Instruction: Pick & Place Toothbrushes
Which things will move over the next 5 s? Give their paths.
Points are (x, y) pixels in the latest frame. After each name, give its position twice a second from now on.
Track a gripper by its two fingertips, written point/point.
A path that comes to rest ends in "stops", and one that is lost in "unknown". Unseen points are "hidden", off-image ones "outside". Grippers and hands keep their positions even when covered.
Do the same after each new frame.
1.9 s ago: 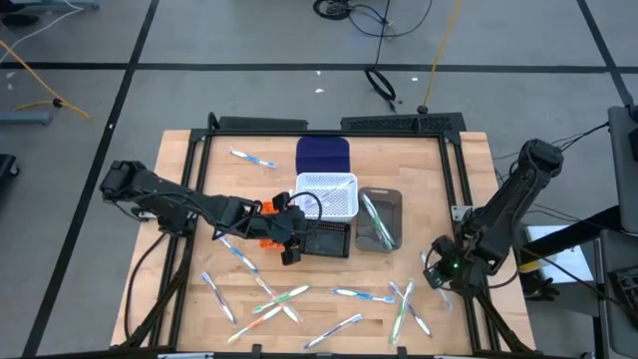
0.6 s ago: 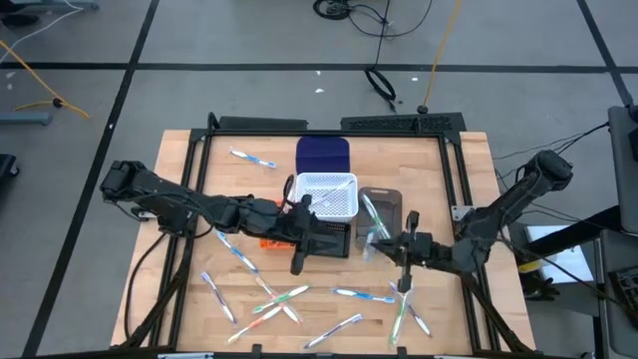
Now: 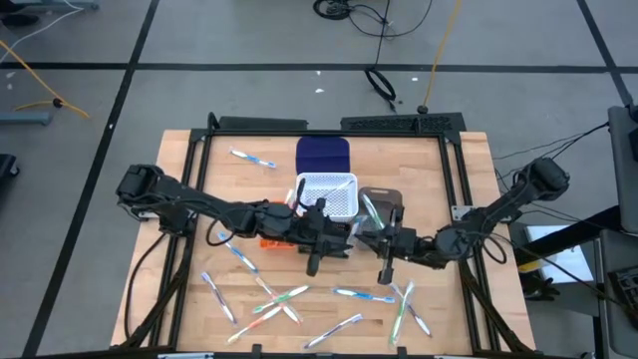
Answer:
blue wrapped toothbrush: (353, 236) (350, 236) (348, 238) (340, 234) (330, 229) (327, 230) (330, 232) stops
robot's left gripper: (353, 237)/(352, 247) (355, 241)/(355, 246) (353, 244)/(353, 244) (341, 241)/(341, 242) (327, 229)/(327, 230) (324, 231)/(324, 231) (322, 231)/(323, 234) stops
robot's right gripper: (355, 234)/(355, 234) (352, 230)/(352, 230) (352, 232)/(352, 232) (359, 235)/(361, 227) (363, 250)/(364, 242) (361, 256)/(363, 248) (360, 257)/(362, 249) (360, 257)/(362, 249) (356, 289)/(356, 282) (360, 304)/(360, 296) (364, 297)/(364, 290)

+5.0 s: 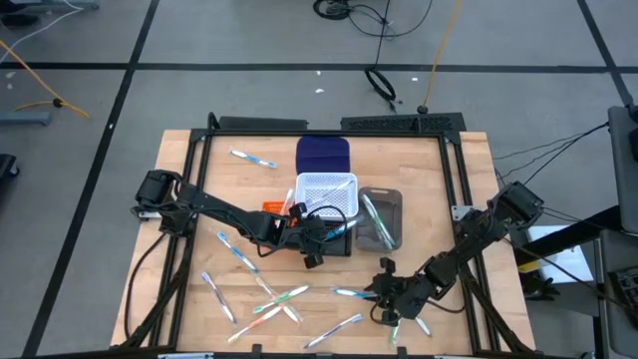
blue wrapped toothbrush: (363, 295) (363, 296) (365, 297) (362, 287) (371, 268) (375, 254) (372, 247) (366, 243) (361, 242) (349, 239) (332, 225)
robot's left gripper: (323, 228)/(326, 236) (323, 228)/(326, 236) (323, 228)/(326, 236) (329, 228)/(332, 237) (351, 236)/(352, 245) (365, 238)/(364, 249) (365, 239)/(364, 250) (365, 239)/(364, 246) (365, 244)/(365, 244) (352, 239)/(352, 240) (333, 222)/(333, 223)
robot's right gripper: (364, 297)/(364, 290) (364, 298)/(365, 292) (366, 298)/(366, 298) (363, 288)/(363, 288) (372, 267)/(372, 267) (377, 256)/(377, 255) (375, 246)/(375, 246) (370, 244)/(370, 243) (370, 245)/(371, 240) (373, 238)/(378, 229) (373, 240)/(377, 230)

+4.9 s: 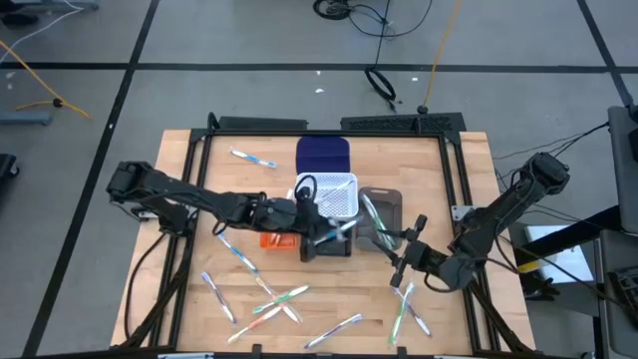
blue wrapped toothbrush: (335, 226) (322, 220) (315, 224) (320, 230) (327, 234) (330, 234) stops
robot's left gripper: (336, 225)/(336, 226) (326, 214)/(326, 214) (324, 219)/(324, 219) (323, 223)/(324, 223) (324, 224)/(325, 226) (323, 223)/(325, 231) (323, 225)/(324, 234) (318, 249)/(318, 258) stops
robot's right gripper: (373, 240)/(377, 230) (373, 240)/(377, 230) (373, 240)/(378, 230) (373, 240)/(378, 230) (373, 240)/(378, 230) (373, 240)/(378, 230) (370, 250)/(374, 240) (374, 283)/(373, 273) (394, 306)/(396, 299) (412, 303)/(417, 298) (409, 299)/(414, 295)

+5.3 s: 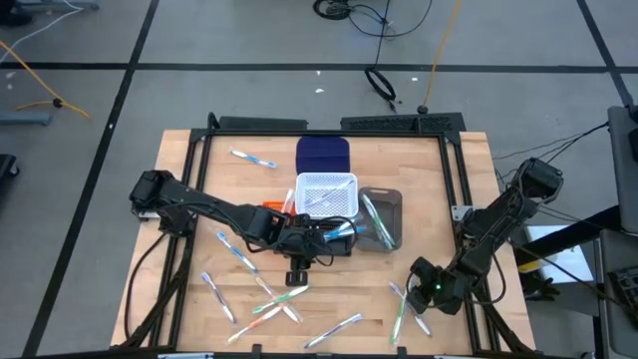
green wrapped toothbrush: (402, 312) (402, 309) (397, 302) (387, 292) (376, 280) (375, 265) (375, 253) stops
robot's left gripper: (315, 251)/(315, 261) (316, 252)/(316, 261) (318, 252)/(318, 261) (332, 254)/(332, 264) (349, 261)/(348, 271) (356, 248)/(356, 268) (369, 250)/(370, 270) (369, 265)/(369, 266) (373, 271)/(373, 272) (377, 268)/(377, 269) (378, 263)/(378, 264)
robot's right gripper: (407, 298)/(411, 293) (406, 290)/(407, 290) (404, 289)/(404, 289) (393, 281)/(393, 281) (386, 272)/(386, 272) (382, 259)/(382, 259) (380, 249)/(380, 249) (380, 249)/(380, 249) (380, 257)/(380, 256) (381, 269)/(379, 254) (371, 264)/(369, 248)

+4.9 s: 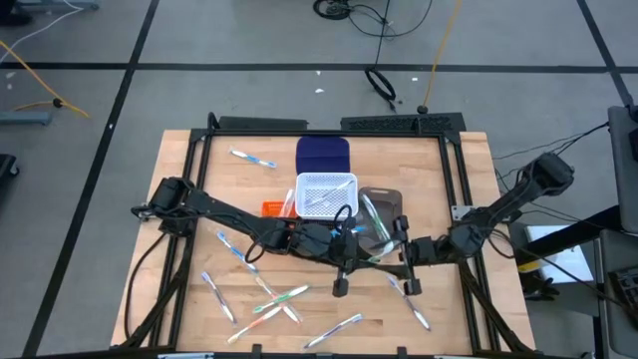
green wrapped toothbrush: (380, 255) (380, 253) (379, 248) (379, 232) (379, 214) (379, 212) (377, 216) stops
robot's left gripper: (379, 263)/(378, 264) (378, 260)/(378, 261) (373, 253)/(372, 265) (323, 231)/(323, 248) (308, 242)/(308, 259) (307, 248)/(306, 265) (307, 248)/(306, 265) (301, 247)/(301, 264) (288, 267)/(288, 284) (265, 276)/(267, 292) (262, 294)/(264, 310)
robot's right gripper: (372, 266)/(370, 250) (370, 260)/(370, 259) (369, 257)/(369, 256) (372, 223)/(372, 223) (374, 202)/(374, 202) (378, 212)/(378, 212) (375, 216)/(378, 212) (374, 218)/(378, 212) (368, 237)/(368, 231) (369, 248)/(369, 240) (368, 245)/(368, 238)

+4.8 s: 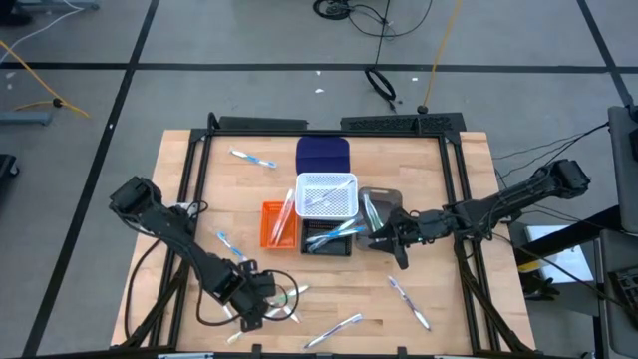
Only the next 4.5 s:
green wrapped toothbrush: (281, 298) (281, 298) (283, 295) (289, 286) (295, 277) (310, 252) (324, 230) (336, 224) (344, 223) (345, 223)
robot's left gripper: (262, 291)/(264, 307) (259, 297)/(261, 312) (258, 302)/(260, 313) (259, 307)/(259, 307) (267, 298)/(267, 298) (291, 265)/(292, 265) (313, 241)/(313, 241) (327, 238)/(327, 238) (333, 239)/(333, 239) (333, 239)/(333, 239)
robot's right gripper: (368, 245)/(368, 238) (368, 245)/(368, 238) (368, 245)/(368, 237) (368, 245)/(368, 237) (368, 245)/(368, 237) (360, 243)/(359, 235) (350, 243)/(348, 233) (349, 238)/(347, 228) stops

